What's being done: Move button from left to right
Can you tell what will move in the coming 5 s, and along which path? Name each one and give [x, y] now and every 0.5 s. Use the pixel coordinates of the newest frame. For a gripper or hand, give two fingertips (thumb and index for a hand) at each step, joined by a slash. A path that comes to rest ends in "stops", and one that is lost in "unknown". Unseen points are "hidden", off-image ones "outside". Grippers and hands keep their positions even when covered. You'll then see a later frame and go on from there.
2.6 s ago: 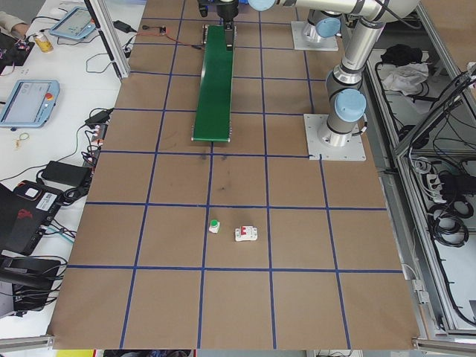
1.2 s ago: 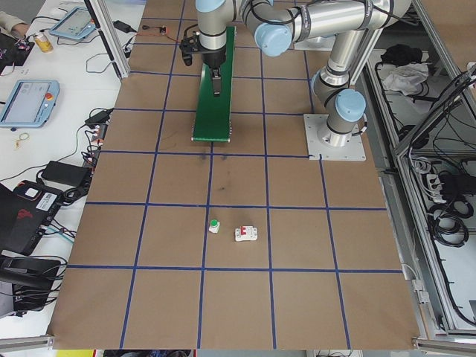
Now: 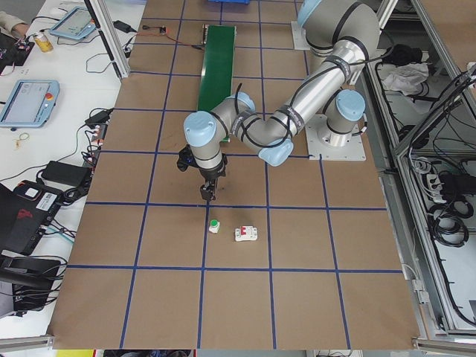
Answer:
green push button: [214, 226] [214, 226] [214, 226] [214, 226] [214, 226] [214, 226] [214, 226] [214, 226] [211, 217] [207, 204] [202, 190]
black robot gripper: [207, 201]/[211, 196] [206, 212]/[211, 208] [206, 224]/[212, 219] [208, 235]/[215, 228] [206, 237]/[214, 228] [203, 238]/[213, 227] [201, 238]/[212, 226] [202, 239]/[213, 227] [201, 230]/[211, 220] [198, 214]/[207, 206] [194, 199]/[204, 192]
person's hand: [28, 28]/[26, 35] [28, 28]/[26, 35] [28, 28]/[26, 35] [27, 28]/[26, 35] [27, 23]/[29, 27] [26, 19]/[32, 19] [27, 14]/[31, 11] [26, 12]/[34, 10] [26, 12]/[36, 12] [26, 14]/[35, 14] [26, 16]/[34, 15]

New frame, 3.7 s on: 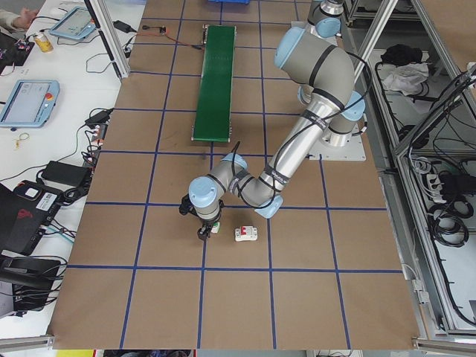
green push button: [214, 226] [210, 212] [205, 198] [201, 184] [197, 161] [193, 138] [190, 116] [192, 114] [200, 114] [208, 114] [210, 116]
black robot gripper: [203, 239]/[213, 228] [200, 224]/[210, 214] [196, 209]/[206, 201] [193, 193]/[202, 186] [193, 168]/[198, 162] [192, 143]/[193, 137] [192, 121]/[189, 115] [197, 117]/[190, 112] [206, 115]/[196, 112] [215, 113]/[202, 112] [217, 114]/[203, 113]
person's hand: [26, 11]/[36, 11] [26, 13]/[36, 13] [26, 15]/[35, 14] [26, 17]/[34, 16] [26, 18]/[33, 18] [26, 19]/[32, 20] stops

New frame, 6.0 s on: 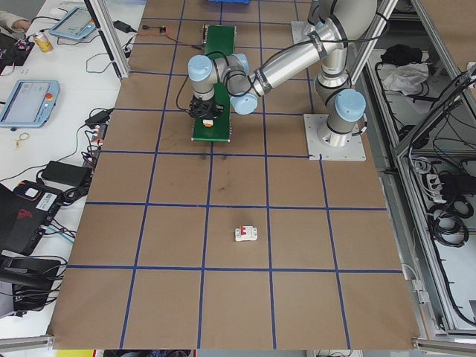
green push button: [208, 120] hidden hidden hidden hidden hidden [217, 88] [217, 80] [218, 72] [219, 64] [220, 57]
black robot gripper: [216, 118]/[201, 118] [219, 120]/[200, 119] [222, 122]/[200, 120] [224, 124]/[199, 121] [213, 118]/[197, 114] [201, 113]/[194, 108] [193, 106]/[193, 100] [206, 90]/[206, 84] [219, 74]/[218, 68] [227, 61]/[227, 56] [228, 55]/[228, 50]
person's hand: [25, 20]/[30, 23] [25, 20]/[30, 23] [25, 20]/[30, 23] [25, 20]/[30, 23] [25, 20]/[30, 23] [25, 20]/[30, 23] [25, 20]/[30, 23] [26, 23]/[27, 27] [26, 25]/[25, 31] [26, 27]/[24, 34] [27, 28]/[25, 36]

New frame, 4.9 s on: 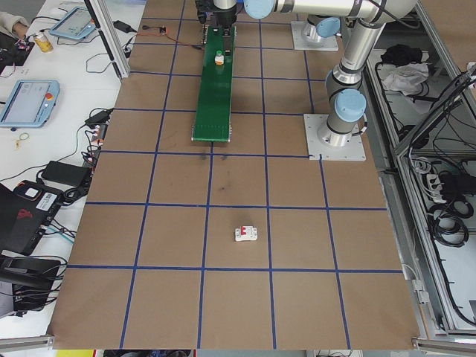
green push button: [219, 58] [220, 51] [221, 44] hidden hidden hidden hidden hidden hidden hidden hidden

